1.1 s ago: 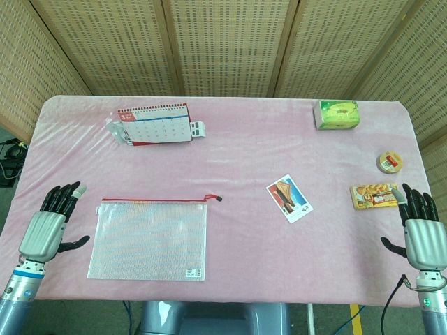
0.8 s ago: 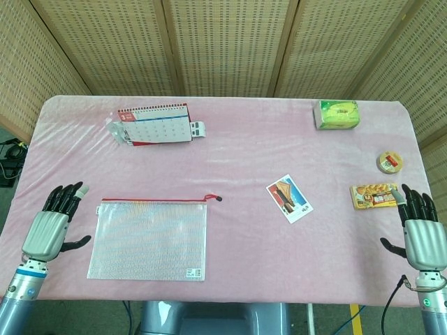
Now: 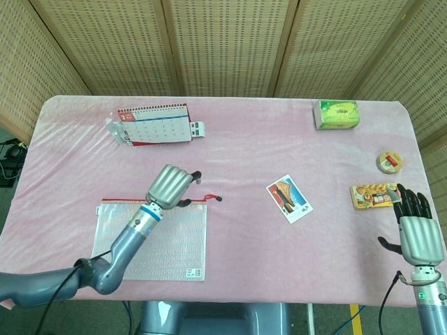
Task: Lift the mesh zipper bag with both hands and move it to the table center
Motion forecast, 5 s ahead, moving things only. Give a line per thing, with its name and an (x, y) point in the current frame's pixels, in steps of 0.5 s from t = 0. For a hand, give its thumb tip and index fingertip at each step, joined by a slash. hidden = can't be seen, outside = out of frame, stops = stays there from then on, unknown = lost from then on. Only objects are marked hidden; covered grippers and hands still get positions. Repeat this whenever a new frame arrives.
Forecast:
mesh zipper bag with red zipper: (150, 240) (150, 240) (150, 240) (150, 240) (150, 240) (150, 240) (150, 240) (150, 240) (154, 239) (160, 235) (168, 231)
left robot hand: (190, 201)/(199, 182) (208, 198)/(213, 188) (214, 200)/(220, 192) (216, 202)/(221, 195) (215, 201)/(221, 195) (216, 199)/(221, 194) (217, 198)/(220, 195) (218, 198)/(221, 195) (220, 193)/(222, 190) (219, 187)/(221, 184) (222, 185)/(224, 182)
right robot hand: (379, 237)/(389, 190) (382, 236)/(392, 187) (383, 236)/(393, 187) (384, 235)/(394, 187) (384, 235)/(395, 187) (384, 235)/(395, 187) (384, 235)/(395, 187) (384, 235)/(395, 187) (383, 236)/(394, 187) (360, 234)/(366, 186) (310, 228)/(308, 186)

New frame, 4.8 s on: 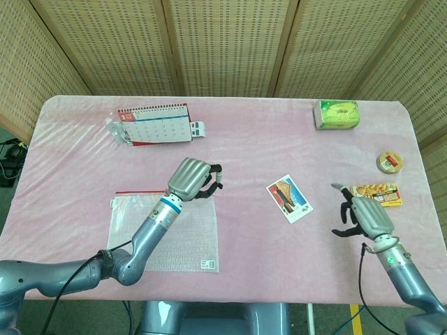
mesh zipper bag with red zipper: (163, 232) (177, 228) (184, 227) (188, 225) (191, 224) (194, 223) (205, 223) (214, 214) (227, 201) (235, 194) (229, 193)
left robot hand: (217, 184)/(219, 181) (231, 186)/(233, 184) (237, 186)/(240, 184) (242, 187)/(244, 184) (242, 189)/(244, 186) (237, 186)/(239, 184) (218, 177)/(219, 174) (198, 171)/(199, 168) (171, 163)/(170, 160) (151, 160)/(150, 157) (141, 163)/(134, 122)
right robot hand: (332, 231)/(332, 185) (265, 222)/(261, 189) (242, 218)/(240, 196) (233, 211)/(237, 191) (235, 201)/(239, 190) (236, 197)/(239, 188) (241, 191)/(243, 184) (248, 179)/(251, 174) (268, 167)/(272, 161) (283, 164)/(286, 157) (293, 179)/(305, 139)

